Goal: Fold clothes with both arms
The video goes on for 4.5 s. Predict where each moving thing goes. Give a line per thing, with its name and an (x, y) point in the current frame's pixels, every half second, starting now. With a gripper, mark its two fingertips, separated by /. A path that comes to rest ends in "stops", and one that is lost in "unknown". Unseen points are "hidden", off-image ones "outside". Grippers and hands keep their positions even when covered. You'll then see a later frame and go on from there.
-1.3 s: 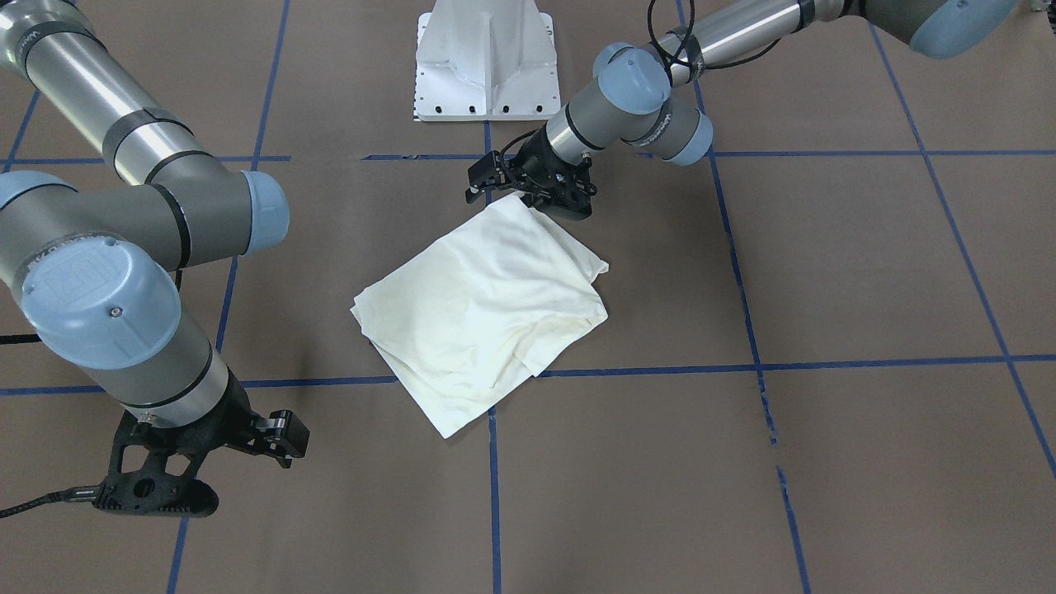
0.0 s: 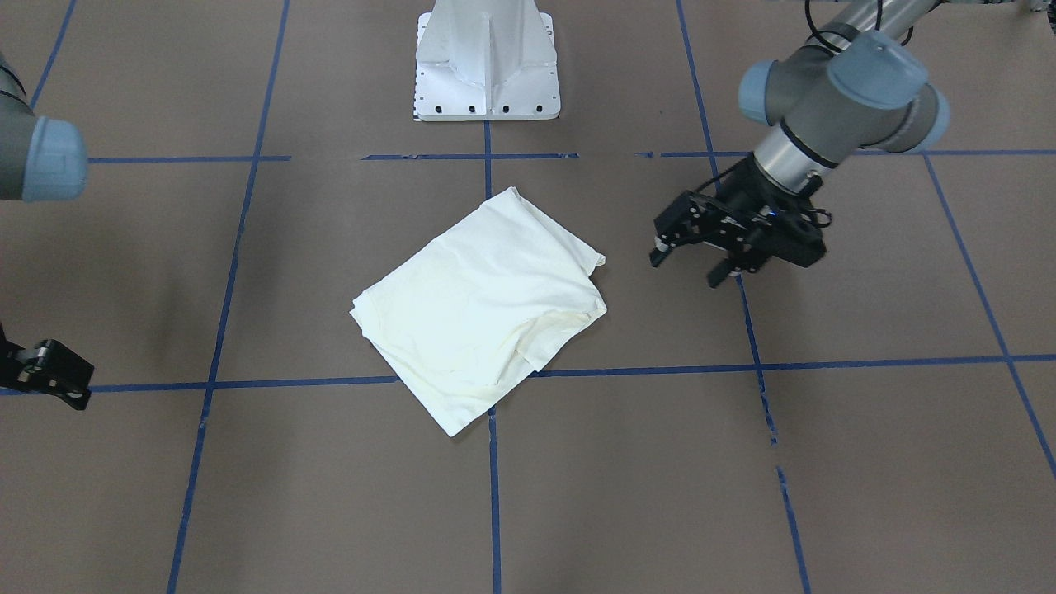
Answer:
robot's left gripper: (706, 283)/(653, 264) (988, 333)/(911, 318) outside outside outside outside outside stops
robot's right gripper: (86, 403)/outside outside outside outside outside outside outside stops

